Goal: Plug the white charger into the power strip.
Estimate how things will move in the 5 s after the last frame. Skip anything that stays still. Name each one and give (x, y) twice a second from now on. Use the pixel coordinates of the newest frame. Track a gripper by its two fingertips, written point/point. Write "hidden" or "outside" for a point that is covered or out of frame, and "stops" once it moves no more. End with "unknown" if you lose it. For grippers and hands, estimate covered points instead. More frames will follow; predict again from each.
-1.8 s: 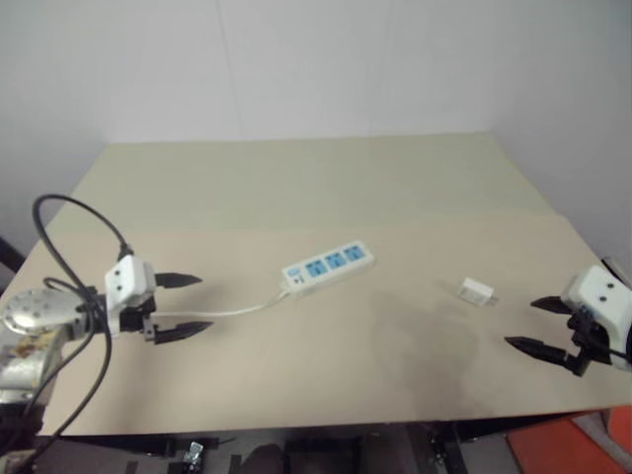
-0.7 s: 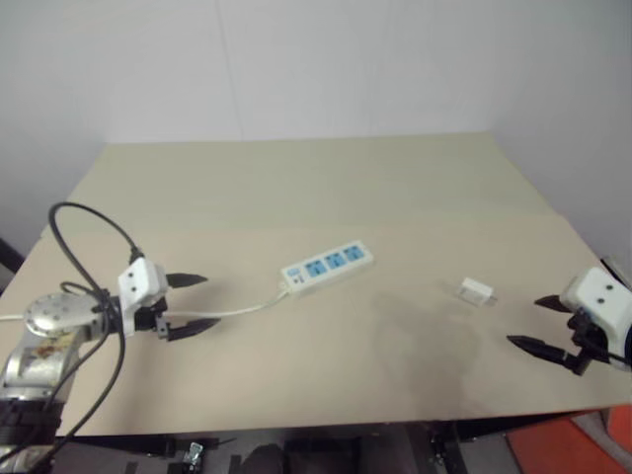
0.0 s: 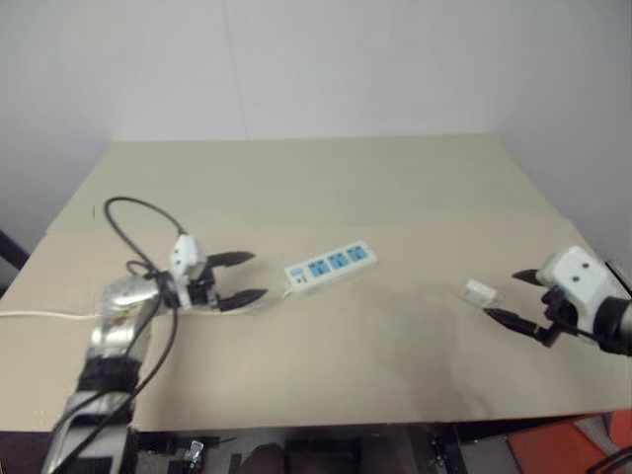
white power strip: (328, 268) (328, 268) (328, 268) (322, 275) (322, 297) stops
left gripper: (255, 256)/(269, 290) (278, 260)/(293, 291) (297, 264)/(313, 291) (289, 269)/(304, 297) (293, 288)/(306, 321) (284, 288)/(296, 323) (282, 290)/(294, 323) (287, 286)/(298, 320) stops
right gripper: (512, 276)/(483, 309) (498, 282)/(468, 315) (485, 285)/(452, 317) (470, 287)/(440, 318) (454, 294)/(427, 324) (453, 307)/(426, 336) (454, 304)/(426, 334) (455, 302)/(426, 330) (450, 298)/(422, 326) (459, 291)/(434, 316) (471, 282)/(452, 305)

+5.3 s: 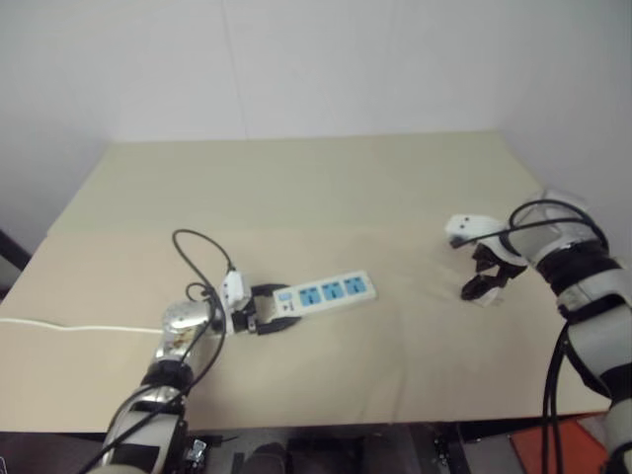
white power strip: (324, 294) (325, 293) (325, 293) (329, 304) (335, 323) (334, 326) stops
white charger: (481, 291) (481, 291) (483, 292) (435, 284) (353, 271) (320, 282) (312, 296) (316, 300) (313, 304) stops
left gripper: (292, 286)/(302, 317) (294, 285)/(303, 315) (294, 285)/(303, 315) (297, 293)/(304, 325) (301, 305)/(304, 341) (300, 307)/(303, 345) stops
right gripper: (478, 277)/(462, 298) (474, 282)/(458, 302) (474, 282)/(461, 298) (427, 271)/(416, 287) (348, 254)/(339, 271) (315, 265)/(306, 282) (308, 280)/(298, 296) (311, 285)/(303, 300) (309, 290)/(301, 305) (310, 293)/(302, 308) (309, 295)/(301, 311)

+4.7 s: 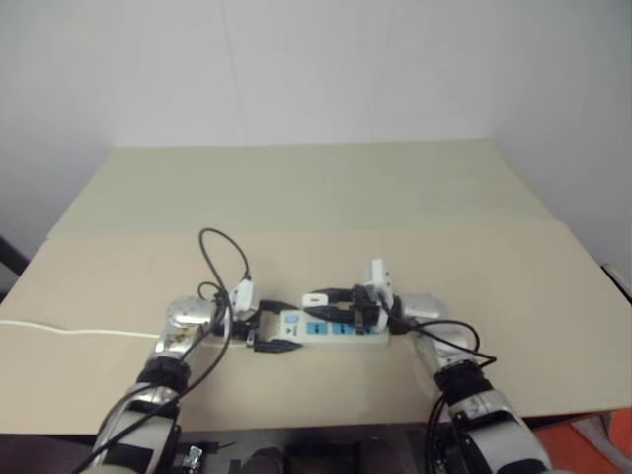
right gripper: (311, 293)/(303, 309) (307, 296)/(300, 312) (305, 295)/(298, 312) (304, 296)/(298, 312) (312, 289)/(304, 314) (323, 286)/(314, 317) (323, 286)/(314, 314) (320, 290)/(311, 309) (319, 295)/(311, 311) (317, 299)/(309, 315) (315, 300)/(307, 317)

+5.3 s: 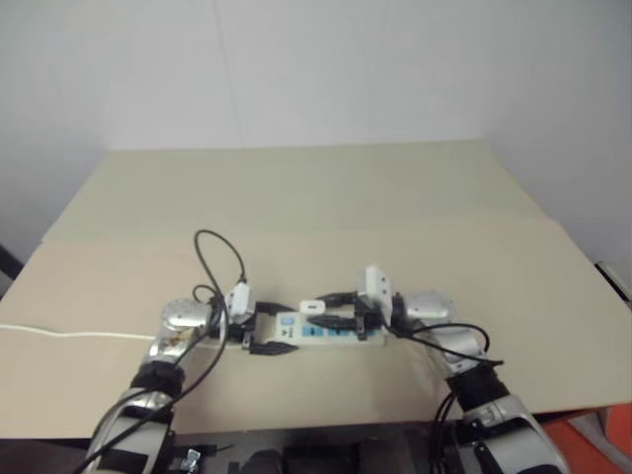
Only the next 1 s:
left gripper: (295, 311)/(298, 348) (296, 310)/(299, 348) (287, 302)/(285, 349)
right gripper: (314, 300)/(306, 318) (317, 296)/(311, 335) (339, 294)/(332, 335)

